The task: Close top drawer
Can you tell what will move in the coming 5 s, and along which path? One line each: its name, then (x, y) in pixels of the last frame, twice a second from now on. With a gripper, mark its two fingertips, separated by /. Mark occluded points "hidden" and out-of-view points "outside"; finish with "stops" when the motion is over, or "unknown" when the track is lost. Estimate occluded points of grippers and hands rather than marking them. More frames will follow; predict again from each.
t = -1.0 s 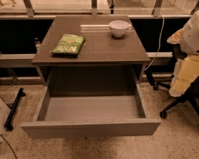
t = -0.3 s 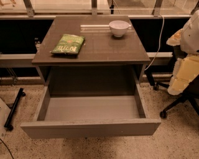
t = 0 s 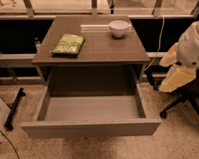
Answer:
grey top drawer: (91, 100) (91, 100) (91, 100) (91, 100) (91, 100) (91, 99) (91, 98) (91, 96) (91, 95) (91, 91) (91, 87)
white robot gripper with yellow fingers: (161, 64)/(161, 89) (154, 91)/(155, 98) (148, 111)/(149, 115) (146, 116)/(146, 120) (144, 121)/(143, 125) (137, 129)/(136, 132) (132, 129)/(132, 132) (129, 127)/(129, 130) (126, 125)/(127, 128) (121, 118)/(121, 121) (115, 109)/(115, 111)

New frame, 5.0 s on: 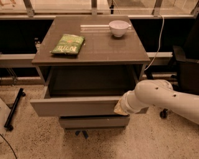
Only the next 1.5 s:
grey top drawer: (91, 87) (91, 84) (91, 78) (91, 74)
white robot gripper with yellow fingers: (115, 109)/(115, 111) (111, 102)/(111, 105) (111, 90)/(109, 107) (112, 79)/(109, 111)

